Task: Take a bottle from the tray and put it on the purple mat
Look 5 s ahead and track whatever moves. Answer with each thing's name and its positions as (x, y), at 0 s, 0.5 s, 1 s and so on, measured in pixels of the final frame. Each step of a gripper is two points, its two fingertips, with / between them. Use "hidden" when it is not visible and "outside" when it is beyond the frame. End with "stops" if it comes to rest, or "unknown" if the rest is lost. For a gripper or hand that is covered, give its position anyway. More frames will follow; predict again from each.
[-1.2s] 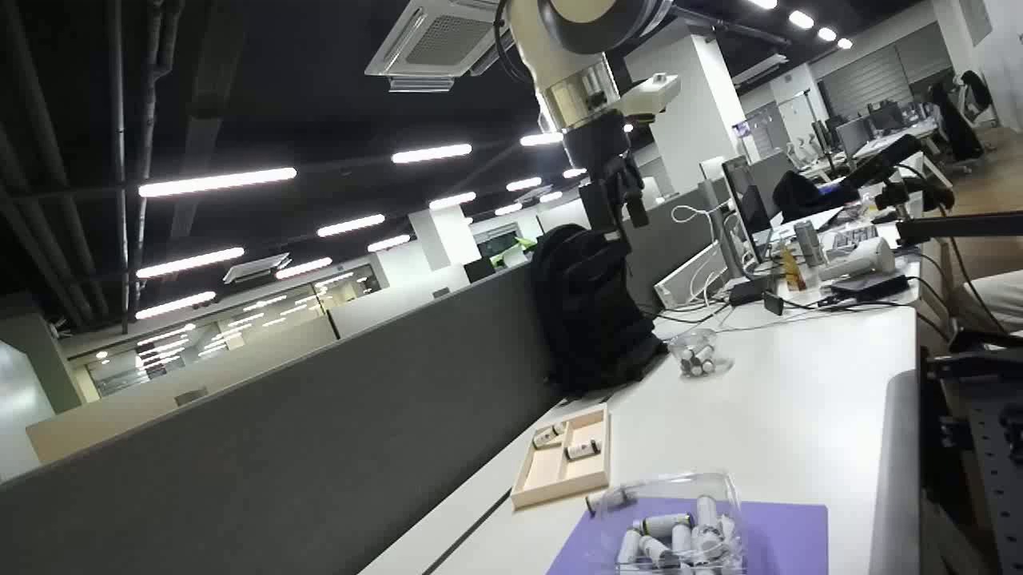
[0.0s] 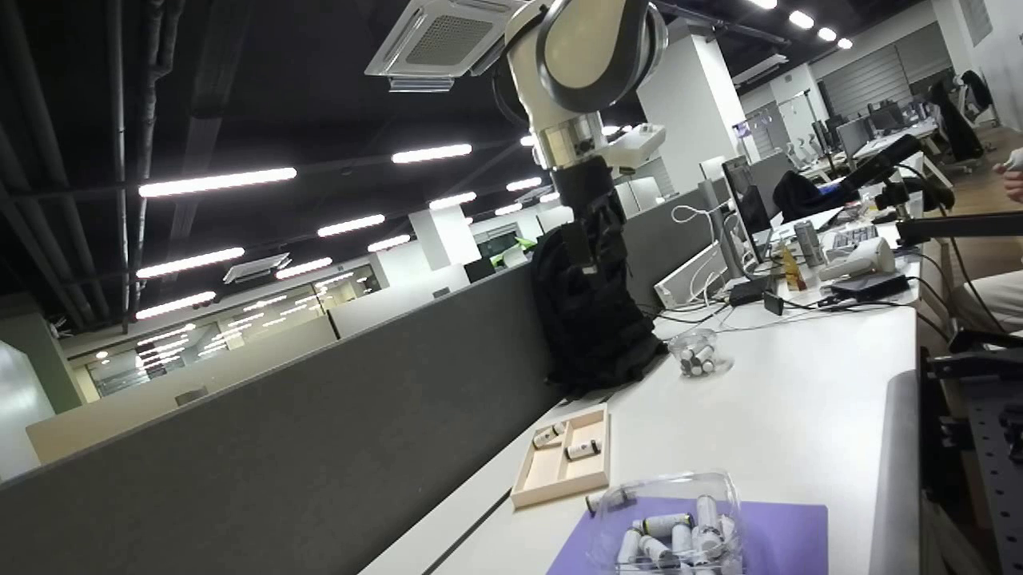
small white bottle with dark cap: (582, 450) (582, 450) (582, 450) (582, 450) (582, 450) (582, 450) (582, 450) (582, 450) (582, 450) (572, 442) (559, 435)
gripper: (618, 256)/(600, 282) (593, 332)/(573, 358) (567, 359)/(554, 375) (565, 359)/(556, 378) (572, 380)/(569, 403) (582, 404)/(579, 428) (586, 417)/(580, 440) (590, 431)/(583, 453) (587, 444)/(582, 460) (573, 445)/(570, 452) (547, 428)/(545, 432)

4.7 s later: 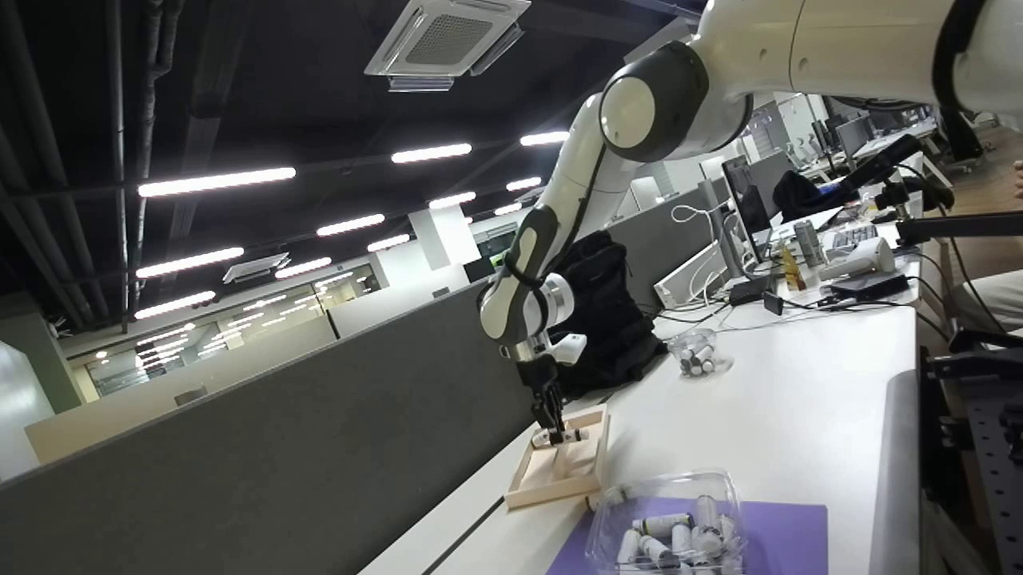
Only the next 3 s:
small white bottle with dark cap: (564, 436) (554, 433) (585, 447) (627, 460) (641, 471) (645, 482) (648, 492)
gripper: (562, 436)/(560, 441) (542, 431)/(541, 435) (575, 450)/(578, 452) (615, 468)/(621, 471) (625, 474)/(631, 479) (627, 471)/(641, 481) (602, 438)/(618, 454)

